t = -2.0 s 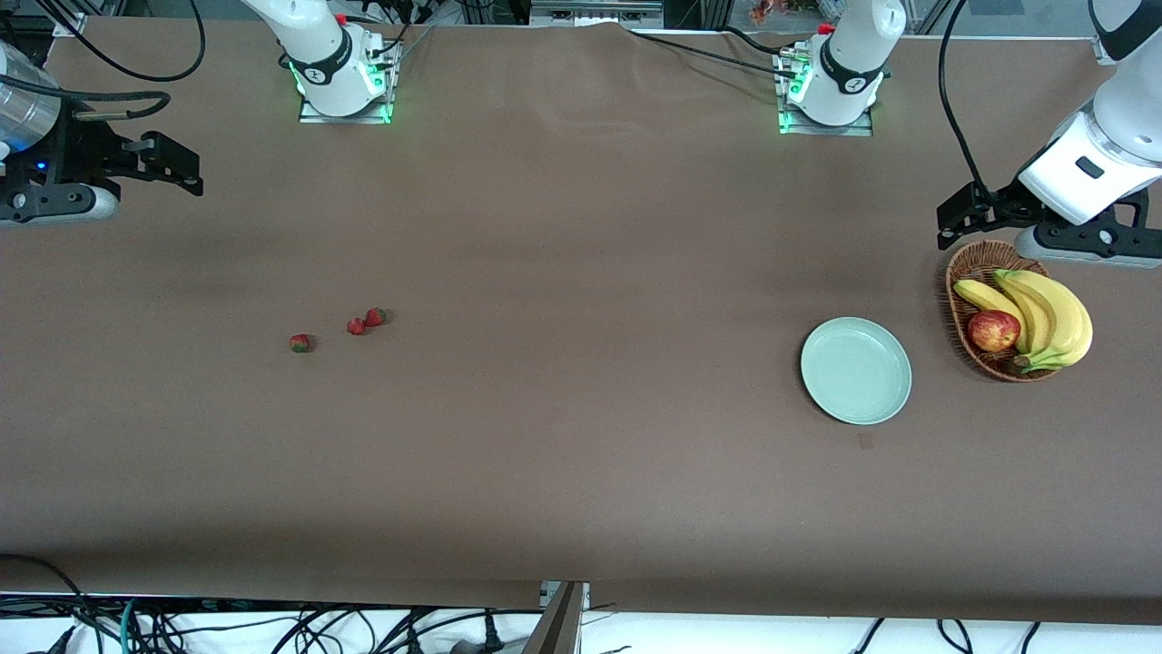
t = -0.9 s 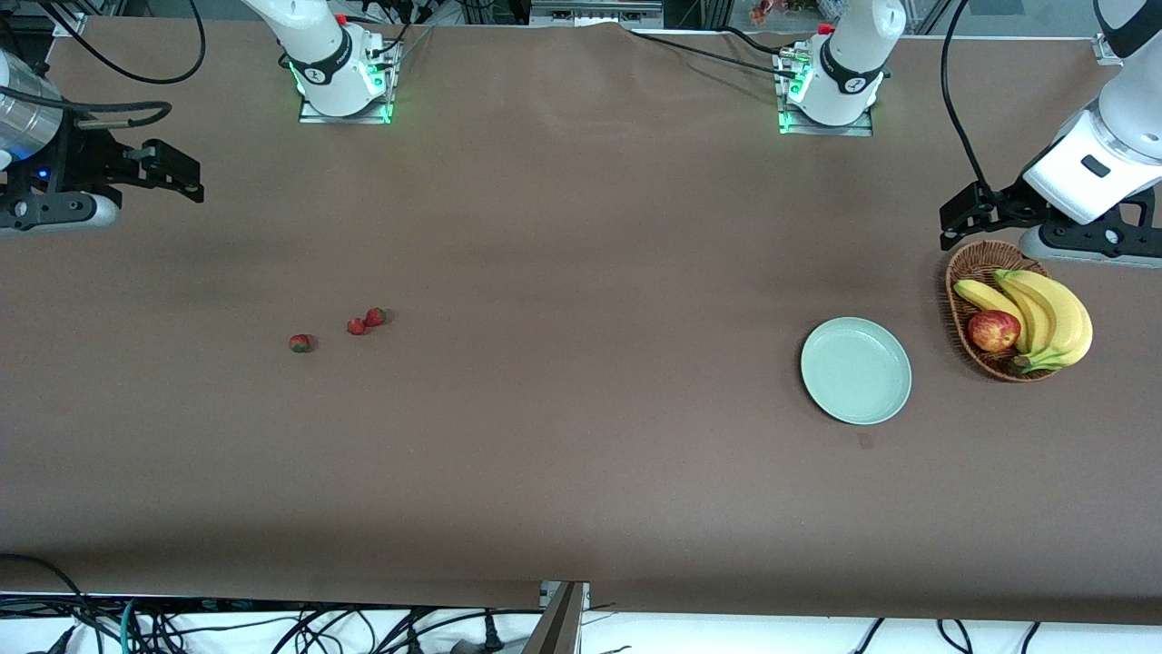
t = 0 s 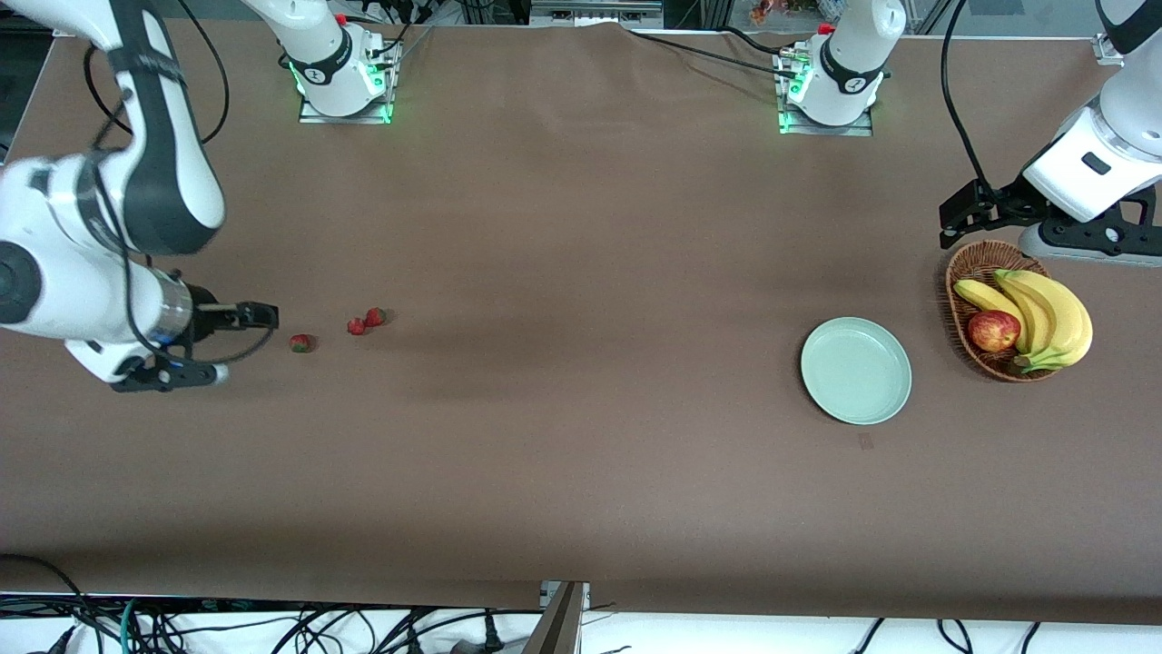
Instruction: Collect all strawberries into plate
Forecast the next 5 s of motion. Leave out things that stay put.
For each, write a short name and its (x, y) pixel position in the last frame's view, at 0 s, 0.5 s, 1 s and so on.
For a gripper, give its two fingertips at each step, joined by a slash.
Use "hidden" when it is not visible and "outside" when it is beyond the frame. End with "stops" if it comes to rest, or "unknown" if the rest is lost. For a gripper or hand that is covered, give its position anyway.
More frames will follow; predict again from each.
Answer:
dark red strawberry: (301, 342) hidden hidden hidden hidden hidden hidden hidden hidden (692, 332) (696, 334)
robot's left gripper: (944, 243)/(1018, 250) (943, 244)/(1017, 251) (941, 243)/(1014, 251) (941, 243)/(1014, 251) (940, 243)/(1014, 251) (940, 243)/(1014, 251) (938, 244)/(1011, 251) (936, 284)/(1003, 288) (927, 326)/(989, 329) (856, 329)/(912, 336) (815, 330)/(868, 341)
robot's right gripper: (213, 327)/(272, 323) (260, 356)/(311, 352) (255, 347)/(303, 342) (266, 346)/(310, 341) (284, 344)/(299, 342) (306, 351)/(323, 348) (454, 325)/(471, 328) (601, 322)/(616, 328) (668, 312)/(681, 315) (670, 315)/(696, 321) (579, 341)/(626, 356)

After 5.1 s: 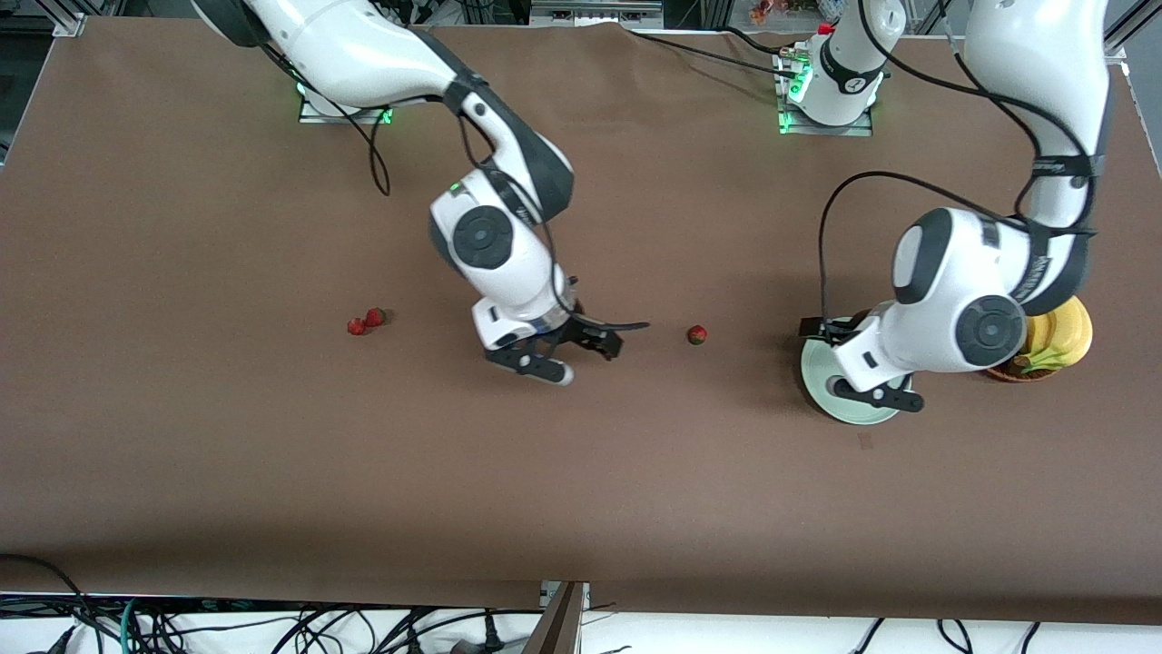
dark red strawberry: (697, 334) (689, 329) hidden hidden hidden hidden hidden hidden (850, 376) (850, 376) hidden
red strawberry: (358, 327) hidden (358, 327) (358, 327) hidden hidden hidden hidden hidden (657, 325) (677, 321)
robot's left gripper: (807, 332)/(858, 343) (718, 338)/(767, 341) (670, 330)/(718, 327) (676, 329)/(694, 328) (722, 337)/(739, 339) (817, 346)/(832, 355) (852, 363)/(864, 376) (842, 361)/(854, 377) (852, 347)/(884, 387) (860, 337)/(900, 374) (824, 336)/(868, 363)
robot's right gripper: (561, 341)/(609, 355) (411, 339)/(464, 347) (314, 348)/(366, 351) (313, 342)/(362, 346) (317, 324)/(364, 328) (332, 320)/(356, 323) (338, 322)/(352, 323) (347, 332)/(362, 333) (483, 324)/(497, 329) (616, 330)/(628, 336) (682, 312)/(693, 317)

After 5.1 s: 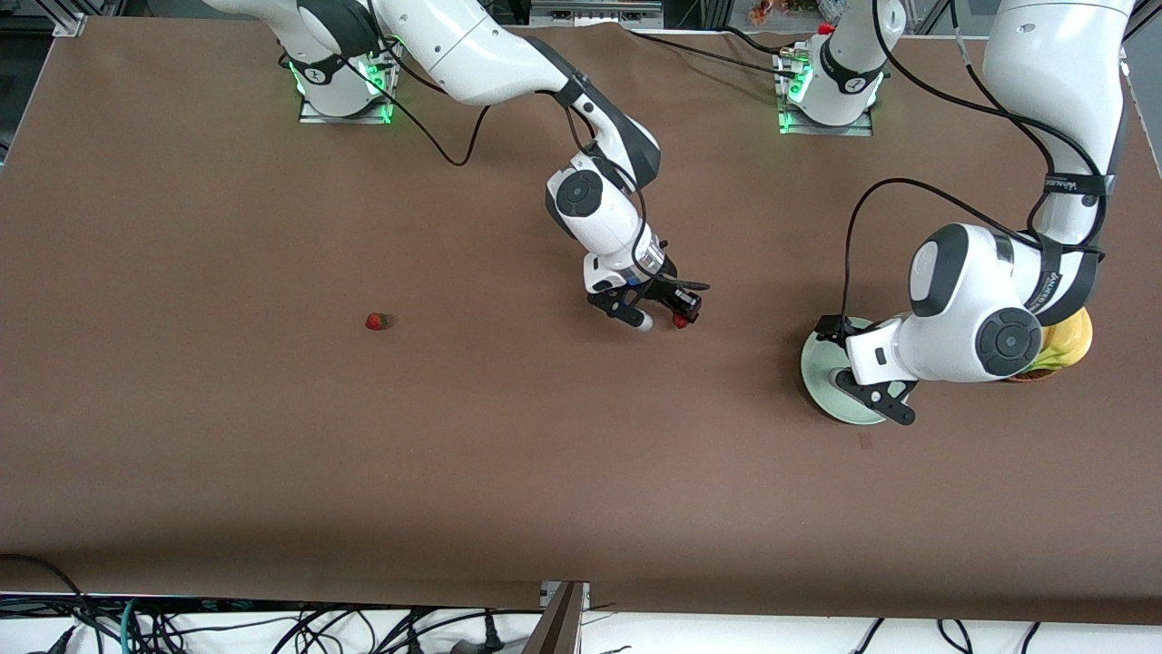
red strawberry: (681, 320) (682, 329) (695, 329) hidden hidden hidden hidden hidden (861, 354) stops
robot's left gripper: (821, 335)/(865, 362) (801, 330)/(847, 351) (776, 335)/(822, 348) (698, 332)/(745, 332) (676, 334)/(716, 333) (690, 336)/(707, 335) (738, 335)/(756, 337) (827, 346)/(843, 357) (857, 348)/(871, 363) (857, 340)/(891, 376) (889, 316)/(937, 351)
robot's right gripper: (682, 313)/(693, 319) (677, 313)/(699, 323) (615, 322)/(659, 341) (478, 341)/(530, 351) (384, 353)/(437, 352) (336, 352)/(386, 348) (345, 339)/(392, 335) (348, 327)/(393, 324) (358, 323)/(387, 321) (365, 326)/(384, 324) (449, 332)/(469, 334)

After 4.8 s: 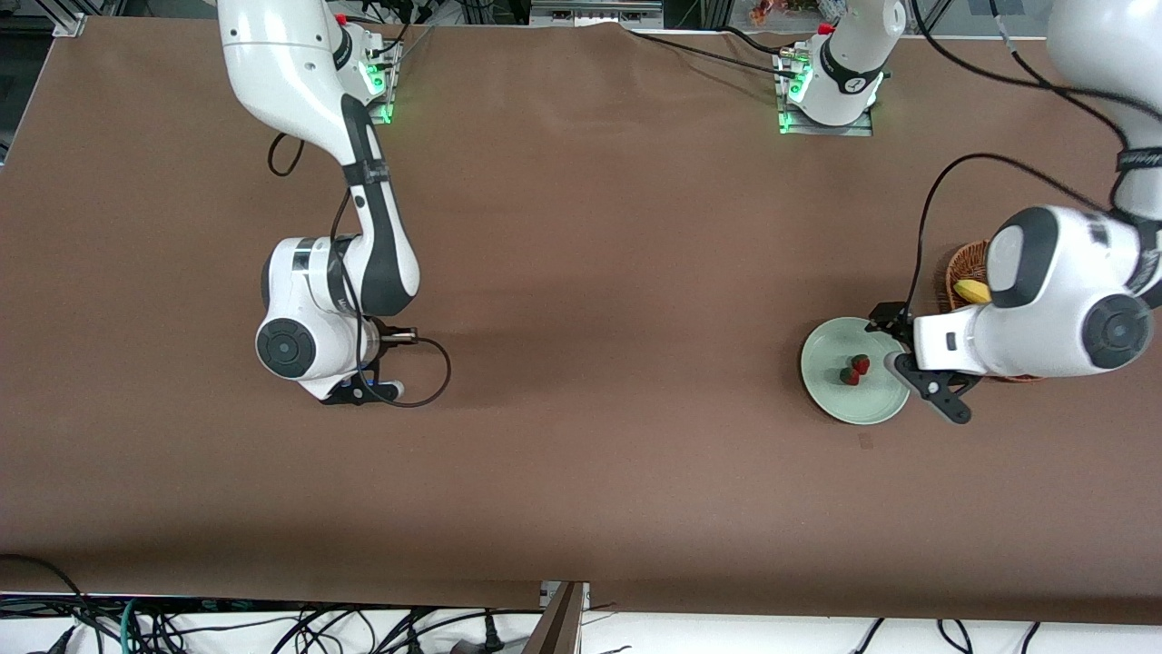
robot's left gripper: (872, 326)/(912, 363) (889, 316)/(941, 349) (904, 299)/(965, 329) (912, 303)/(977, 326) (848, 318)/(907, 336) (757, 321)/(806, 342) (677, 333)/(718, 357) (669, 337)/(706, 363) (668, 333)/(690, 350) (684, 340)/(697, 350) (802, 349)/(817, 362)
robot's right gripper: (386, 337)/(406, 336) (527, 329)/(545, 334) (642, 316)/(658, 321) (676, 318)/(692, 322) (674, 328)/(697, 333) (593, 342)/(641, 353) (441, 343)/(497, 342) (317, 341)/(376, 335) (188, 292)/(258, 282) (154, 207)/(227, 196) (117, 179)/(192, 172)

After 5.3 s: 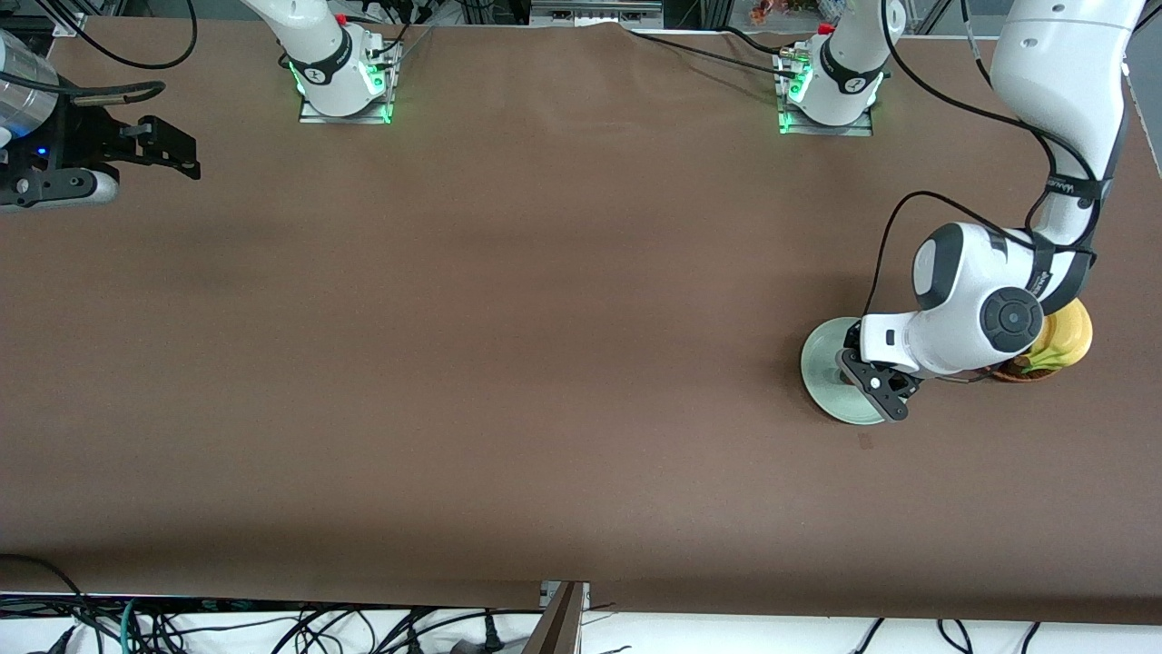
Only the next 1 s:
robot's left gripper: (848, 361)/(860, 375) (844, 360)/(874, 395) (888, 334)/(945, 361)

